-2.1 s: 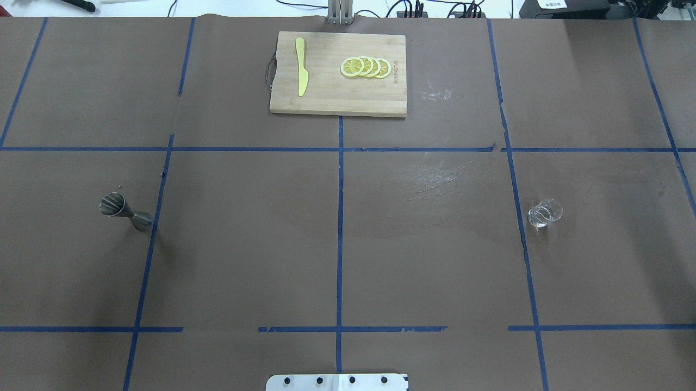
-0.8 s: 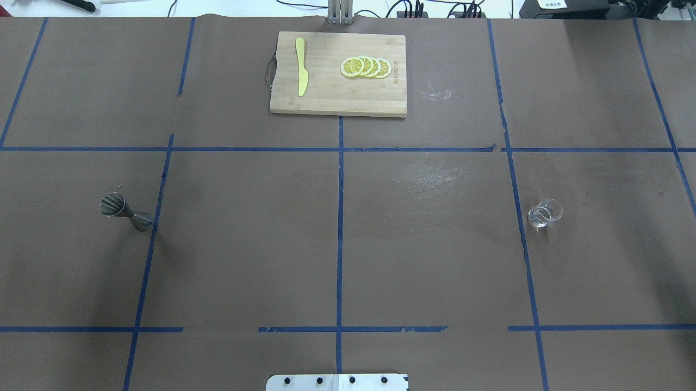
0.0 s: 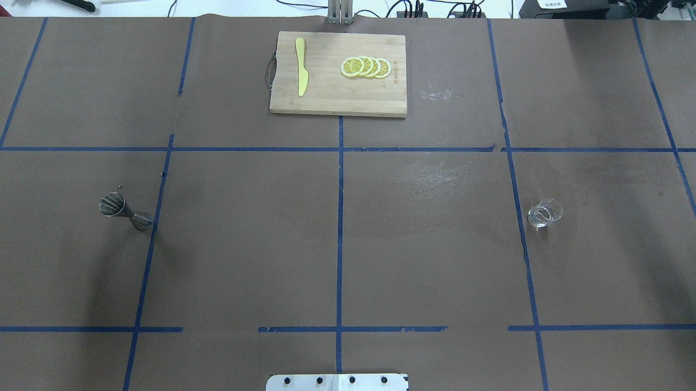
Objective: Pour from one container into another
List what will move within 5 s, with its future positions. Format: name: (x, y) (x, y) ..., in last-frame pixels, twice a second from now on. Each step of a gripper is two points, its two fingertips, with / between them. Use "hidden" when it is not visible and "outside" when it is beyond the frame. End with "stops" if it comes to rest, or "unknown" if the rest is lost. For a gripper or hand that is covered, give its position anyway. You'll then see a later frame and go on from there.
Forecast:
robot's left gripper: outside outside outside outside/(6, 154) (25, 156)/(59, 174) (58, 182)/(94, 195) (75, 188)/(112, 198) (82, 192)/(121, 201) (94, 198)/(132, 207) (103, 204)/(140, 214) (112, 207)/(145, 215)

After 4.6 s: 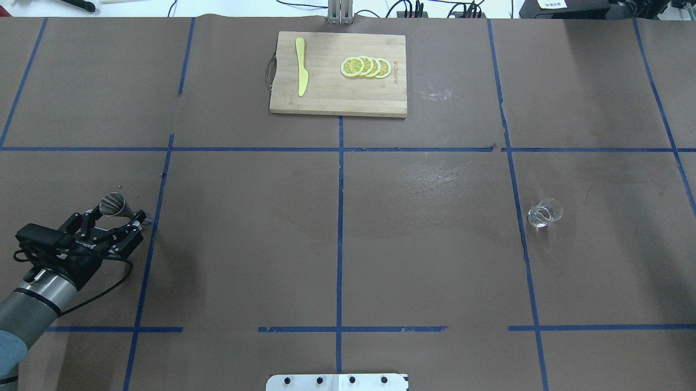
steel jigger: (126, 213) (126, 213) (126, 213) (125, 211) (123, 211) (124, 210) (146, 197) (178, 179) (215, 163) (282, 156) (338, 152)
robot's left gripper: (107, 205)/(142, 214) (114, 206)/(145, 215) (124, 206)/(141, 211) (126, 206)/(141, 210) (128, 207)/(136, 210) (128, 204)/(137, 208) (148, 214)/(155, 220) (162, 195)/(166, 205) (227, 159)/(231, 168) (305, 146)/(307, 155) (342, 161)/(344, 170)

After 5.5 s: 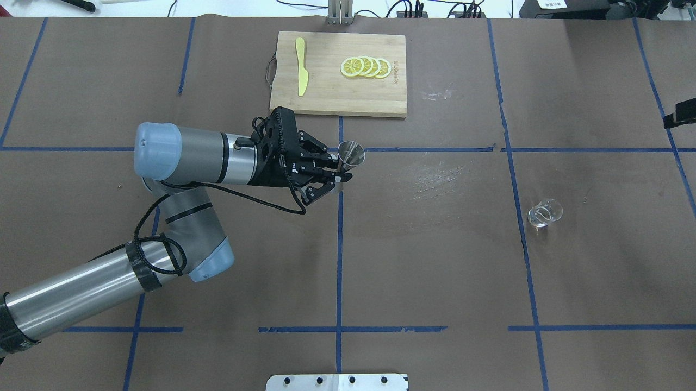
robot's right gripper: (662, 122)/outside (592, 132)/(635, 142) (575, 158)/(618, 166) (551, 183)/(595, 188) (540, 195)/(584, 197) (527, 198)/(571, 199) (527, 202)/(569, 202) (528, 204)/(569, 205) (527, 205)/(566, 206) (525, 208)/(564, 208) (522, 207)/(554, 207)

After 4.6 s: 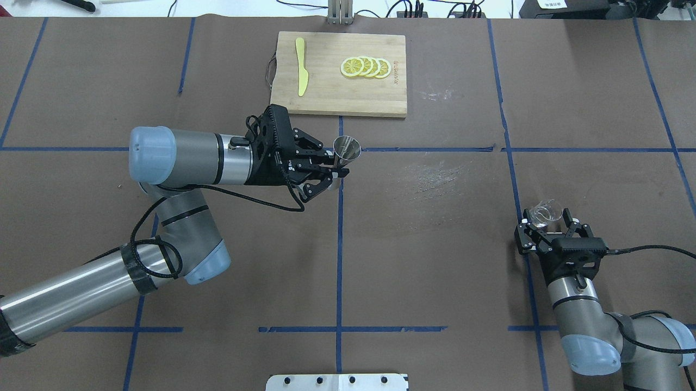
steel jigger: (344, 160) (343, 160) (343, 160) (343, 160) (343, 160) (344, 164) (347, 170) stops
small clear glass cup: (545, 214) (542, 213) (540, 212) (538, 208) (541, 191) (528, 175) (511, 158) (504, 151) (452, 136) (431, 134) (413, 134)
robot's right gripper: (525, 208)/(562, 208) (522, 206)/(551, 206) (525, 205)/(548, 205) (521, 201)/(544, 200) (521, 183)/(544, 182) (514, 164)/(538, 160) (492, 153)/(515, 148) (484, 148)/(508, 142) (437, 135)/(463, 128) (393, 131)/(421, 122) (392, 132)/(420, 122)

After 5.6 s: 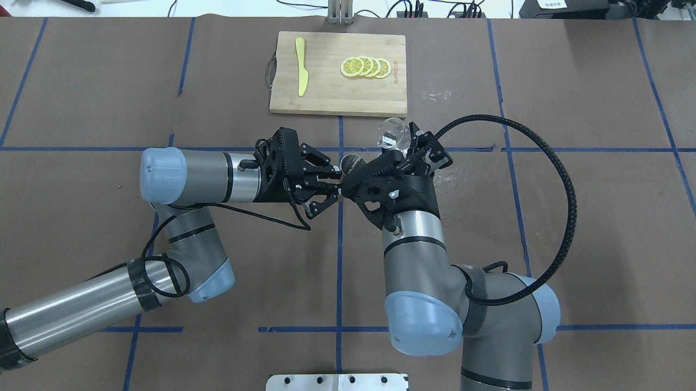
small clear glass cup: (393, 135) (380, 136) (374, 138) (373, 140) (373, 142) (372, 142) (372, 142) (372, 141) (372, 141) (371, 140) (368, 136)
robot's right gripper: (386, 136)/(410, 122) (374, 135)/(397, 120) (371, 139)/(393, 124) (373, 142)/(393, 125) (372, 140)/(390, 123) (375, 140)/(390, 122) (376, 140)/(389, 121) (376, 140)/(390, 121) (376, 140)/(390, 121) (376, 140)/(390, 121) (371, 136)/(386, 117)

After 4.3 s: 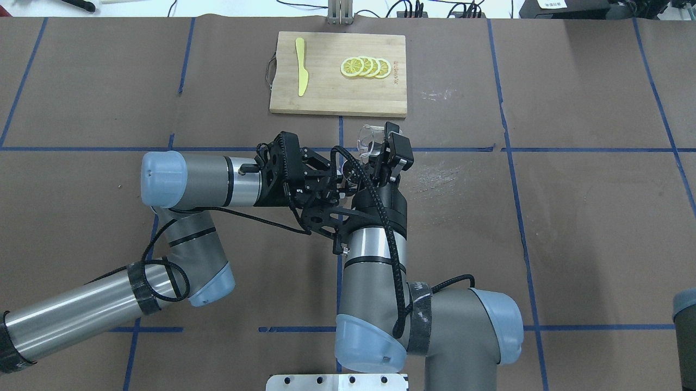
steel jigger: (351, 174) (351, 174) hidden hidden (349, 173) (337, 167) (288, 153) (219, 156) (149, 170) (105, 176) (88, 178)
small clear glass cup: (372, 141) (369, 138) (366, 131) (369, 124) (390, 121) (412, 121) (422, 122) stops
robot's left gripper: (354, 183)/(356, 193) (354, 183)/(356, 193) (354, 183)/(356, 193) (354, 182)/(356, 192) (353, 181)/(356, 191) (345, 172)/(348, 182) (301, 156)/(304, 165) (228, 154)/(231, 163) (160, 176)/(162, 185) (120, 177)/(122, 185) (101, 178)/(104, 185)
robot's right gripper: (376, 140)/(390, 121) (373, 137)/(388, 118) (368, 131)/(385, 112) (365, 124)/(386, 106) (383, 119)/(407, 103) (410, 120)/(434, 105) (416, 119)/(441, 105) stops

